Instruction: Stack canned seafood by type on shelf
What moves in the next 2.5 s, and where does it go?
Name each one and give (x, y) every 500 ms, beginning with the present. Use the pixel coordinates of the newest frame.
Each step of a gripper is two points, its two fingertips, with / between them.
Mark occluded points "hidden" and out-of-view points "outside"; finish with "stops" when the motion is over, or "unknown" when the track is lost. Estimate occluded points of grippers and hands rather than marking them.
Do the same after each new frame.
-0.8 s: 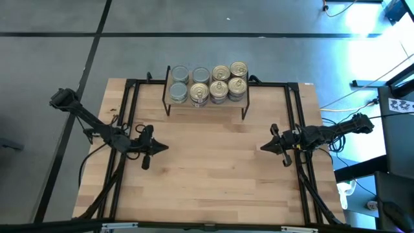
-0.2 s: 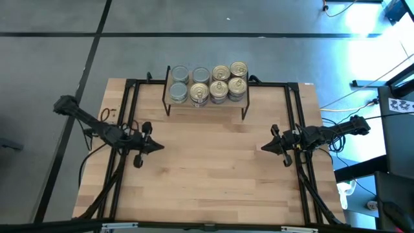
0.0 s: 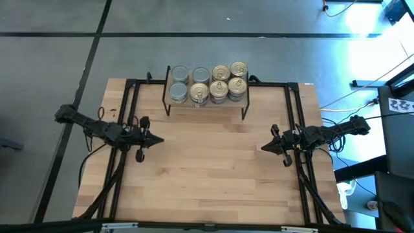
robot's left gripper: (164, 141)/(164, 141) (162, 133)/(162, 133) stops

